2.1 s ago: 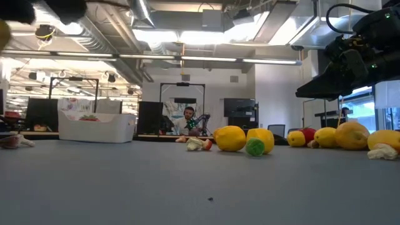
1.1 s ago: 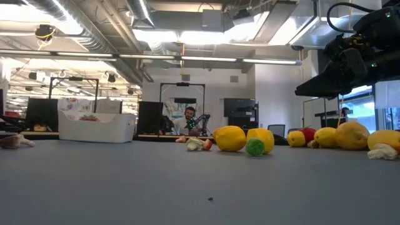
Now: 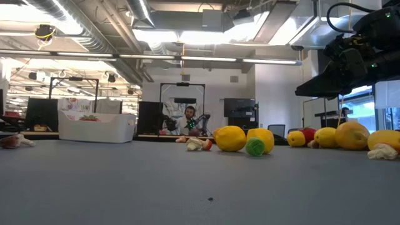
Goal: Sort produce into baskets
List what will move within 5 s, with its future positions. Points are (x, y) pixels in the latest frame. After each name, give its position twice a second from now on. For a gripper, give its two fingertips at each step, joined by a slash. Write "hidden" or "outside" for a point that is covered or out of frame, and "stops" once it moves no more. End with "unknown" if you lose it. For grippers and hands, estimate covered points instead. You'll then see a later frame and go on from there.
white mushroom: (383, 152) (383, 152) (383, 152) (383, 152) (383, 152) (385, 152) (387, 153) (392, 153) (399, 154) (398, 155) (384, 137)
robot's left gripper: outside (63, 55)/(69, 44) (155, 52)/(167, 37) (170, 53)/(185, 43) (184, 92)/(198, 93) (190, 94)/(204, 95) (192, 93)/(200, 97) (188, 93)/(191, 99) (184, 95)/(183, 103) (180, 96)/(178, 104) (180, 96)/(178, 104)
robot's right gripper: (297, 90)/(295, 94) (296, 88)/(295, 92) (294, 80)/(292, 85) (292, 73)/(291, 78) (298, 78)/(294, 84) (340, 93)/(329, 100) (362, 133)/(353, 131) (390, 151)/(377, 149) outside/(396, 143) outside (397, 148)/(395, 148)

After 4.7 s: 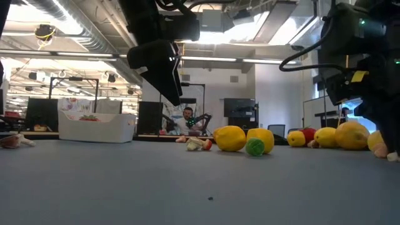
white mushroom: (398, 156) (378, 127) (378, 99) hidden hidden hidden hidden hidden hidden hidden hidden
robot's right gripper: outside (377, 131)/(376, 132) outside outside outside outside outside outside outside (372, 109)/(374, 105) (373, 135)/(375, 130)

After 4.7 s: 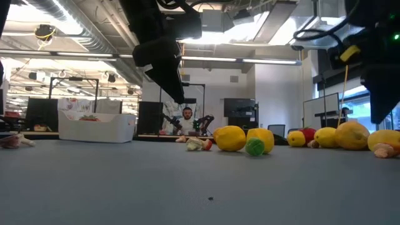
pinkish mushroom: (384, 151) (384, 151) (384, 151) (382, 148) (381, 131) (382, 109) hidden hidden hidden hidden hidden
robot's right gripper: (377, 125)/(378, 120) (380, 142)/(382, 137) (385, 154)/(387, 149) (384, 152)/(384, 152) (375, 130)/(374, 129) outside outside outside outside outside outside

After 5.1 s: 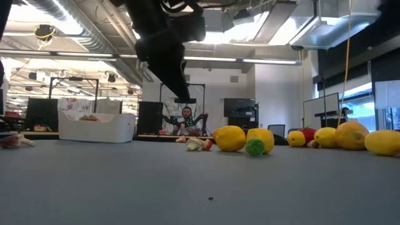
white mushroom: (195, 144) (195, 144) (195, 144) (195, 144) (194, 144) (196, 129) (209, 88) (224, 55) (227, 50) (227, 48) (226, 46)
robot's left gripper: (187, 99)/(186, 101) (181, 111)/(182, 111) (180, 121)/(190, 120) (185, 139)/(198, 136) (187, 150)/(192, 151) (195, 143)/(195, 143) (210, 83)/(211, 82) (229, 60)/(229, 57) (231, 57)/(231, 54) (231, 55)/(231, 52) (231, 56)/(231, 49)
robot's right gripper: (379, 24)/(371, 38) (303, 42)/(306, 44) (283, 49)/(291, 50) (282, 48)/(290, 49) (282, 47)/(289, 49) (281, 47)/(289, 49) (280, 46)/(286, 47) (258, 45)/(260, 47) (236, 49)/(239, 50) (231, 54)/(231, 54) (229, 52)/(230, 52)

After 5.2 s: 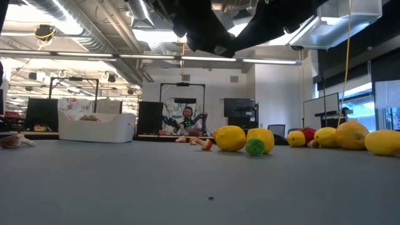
white mushroom: (226, 44) (259, 34) (334, 29) hidden hidden hidden hidden hidden hidden hidden hidden
robot's left gripper: (233, 55)/(233, 47) (229, 60)/(229, 51) (229, 60)/(229, 51) (230, 58)/(231, 49) (235, 60)/(235, 52) (234, 60)/(235, 52) (231, 62)/(231, 54) (199, 88)/(199, 83) (178, 84)/(176, 78) (183, 80)/(180, 76) (196, 75)/(193, 71)
robot's right gripper: (230, 52)/(230, 52) (265, 43)/(264, 44) (348, 39)/(345, 41) outside outside outside outside outside (304, 94)/(312, 94) (277, 100)/(284, 97) (262, 97)/(269, 94)

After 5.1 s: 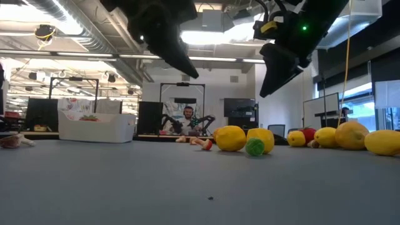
yellow lemon: (231, 139) (231, 139) (231, 139) (231, 139) (230, 139) (230, 139) (219, 119) (174, 59) hidden hidden hidden
robot's left gripper: (197, 78)/(193, 74) (196, 91)/(191, 86) (209, 83)/(211, 76) (220, 109)/(222, 105) (230, 133)/(229, 134) (232, 142)/(231, 145) (222, 122)/(219, 121) (177, 69)/(172, 58) (106, 29)/(95, 2) outside outside
robot's right gripper: (262, 97)/(269, 94) (262, 97)/(269, 94) (258, 95)/(265, 93) (254, 92)/(261, 90) (251, 89)/(258, 88) (244, 94)/(253, 92) (253, 91)/(260, 89) (256, 89)/(262, 86) stops

